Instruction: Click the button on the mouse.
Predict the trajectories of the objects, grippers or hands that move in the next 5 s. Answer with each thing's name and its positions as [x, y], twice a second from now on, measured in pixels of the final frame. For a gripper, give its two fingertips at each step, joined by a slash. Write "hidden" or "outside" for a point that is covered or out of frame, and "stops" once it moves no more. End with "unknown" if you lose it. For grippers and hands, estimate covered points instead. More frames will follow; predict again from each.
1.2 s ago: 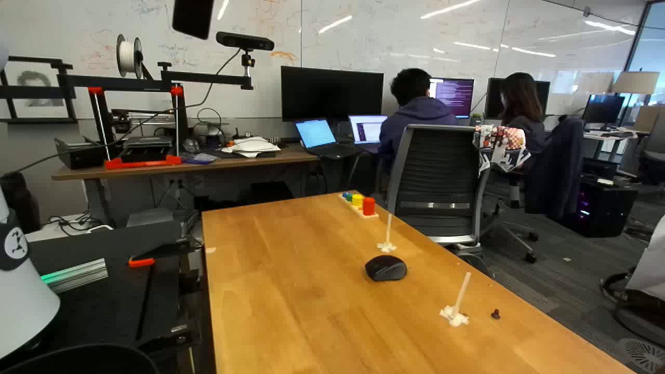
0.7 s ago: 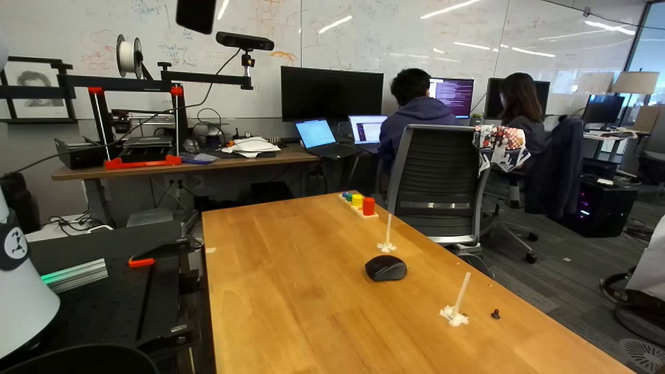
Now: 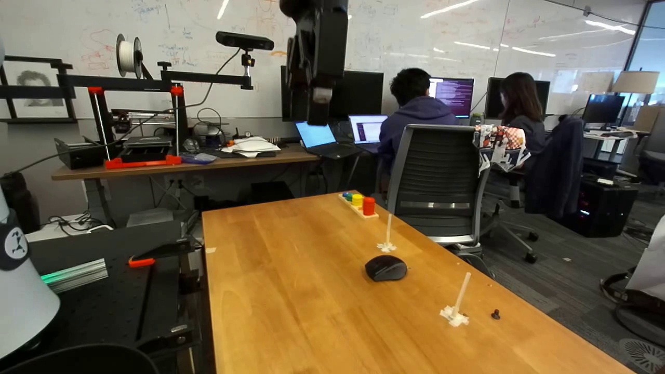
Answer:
gripper: [317, 124]/[298, 120] [322, 193]/[315, 189] [359, 232]/[359, 232] [366, 248]/[366, 248] [379, 263]/[379, 263] [385, 267]/[385, 267] [386, 268]/[386, 268] [384, 266]/[384, 266] [375, 247]/[375, 247] [358, 202]/[357, 202] [370, 168]/[370, 168]

